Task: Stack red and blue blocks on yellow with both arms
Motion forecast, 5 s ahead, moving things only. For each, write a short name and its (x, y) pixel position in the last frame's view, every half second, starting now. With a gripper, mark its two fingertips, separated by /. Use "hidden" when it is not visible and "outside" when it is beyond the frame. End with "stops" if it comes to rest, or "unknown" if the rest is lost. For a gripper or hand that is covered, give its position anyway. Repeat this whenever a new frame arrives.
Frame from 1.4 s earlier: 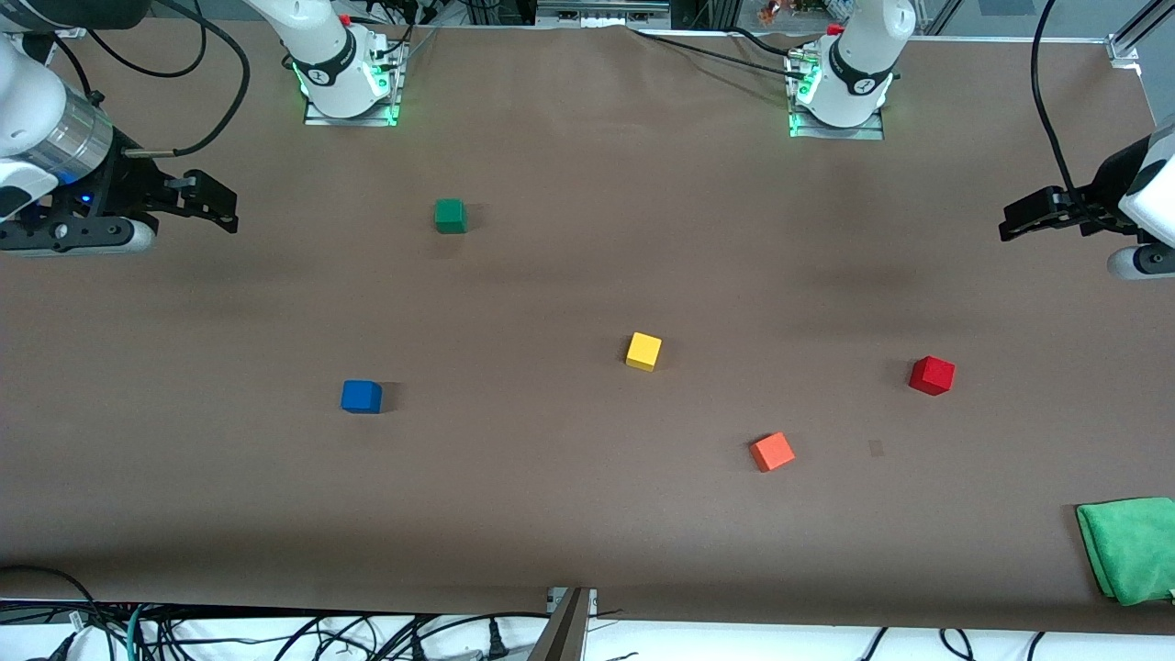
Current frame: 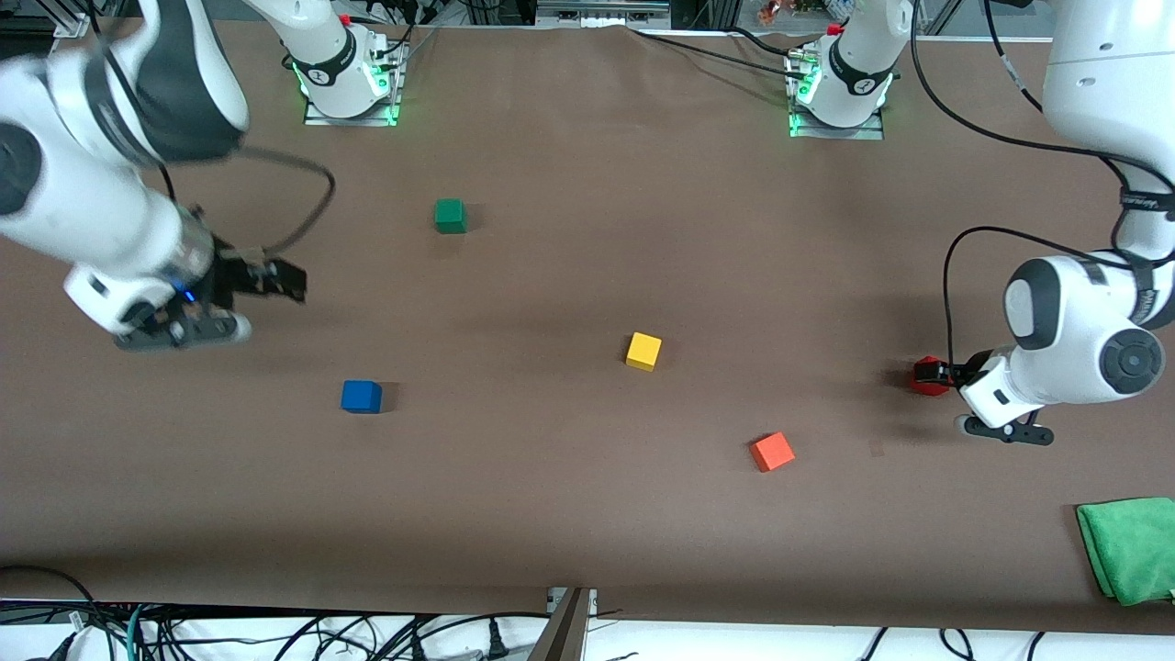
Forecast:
red block: (933, 375) (933, 375) (933, 375) (917, 375) (772, 359) (689, 345) (642, 336) (639, 334) hidden (639, 334) (639, 334)
blue block: (362, 397) (362, 397) (362, 397) (359, 396) (332, 387) (369, 379) (392, 376) (394, 376) (420, 368) (497, 343) hidden
robot's left gripper: (919, 378)/(969, 386) (904, 376)/(953, 388) (920, 372)/(957, 384) (912, 374)/(940, 384) (759, 354)/(790, 361) (654, 323)/(684, 332) (627, 327)/(654, 336) (622, 330)/(656, 341) (656, 356)/(711, 369) (832, 375)/(898, 372) (974, 320)/(1049, 319)
robot's right gripper: (232, 304)/(297, 298) (298, 392)/(351, 387) (328, 408)/(375, 405) (342, 403)/(371, 401) (316, 393)/(347, 392) (350, 379)/(384, 381) (378, 378)/(411, 381) (378, 379)/(411, 382) (390, 375)/(423, 380) (502, 334)/(534, 344) (600, 304)/(630, 314)

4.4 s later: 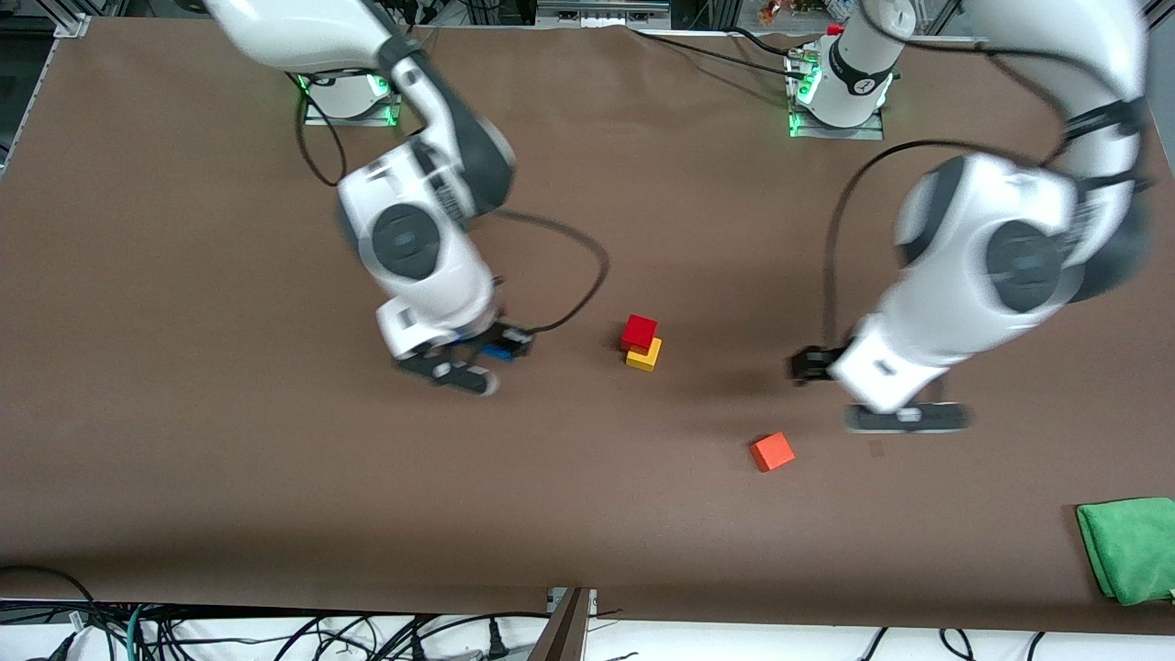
blue block: (497, 343) hidden hidden hidden hidden hidden hidden hidden (643, 325) stops
robot's left gripper: (800, 379)/(864, 379) (955, 325)/(1029, 323) (1044, 307)/(1121, 308) (1040, 304)/(1117, 305) (1037, 303)/(1114, 304) (1052, 271)/(1133, 271) (1048, 264)/(1124, 261) stops
robot's right gripper: (479, 343)/(510, 353) (594, 304)/(624, 314) (615, 317)/(645, 326) (623, 318)/(653, 327) (622, 323)/(652, 332) (624, 325)/(655, 334) (614, 324)/(663, 338) (610, 328)/(661, 343) (515, 332)/(574, 353) (336, 294)/(402, 310) (226, 243)/(294, 249)

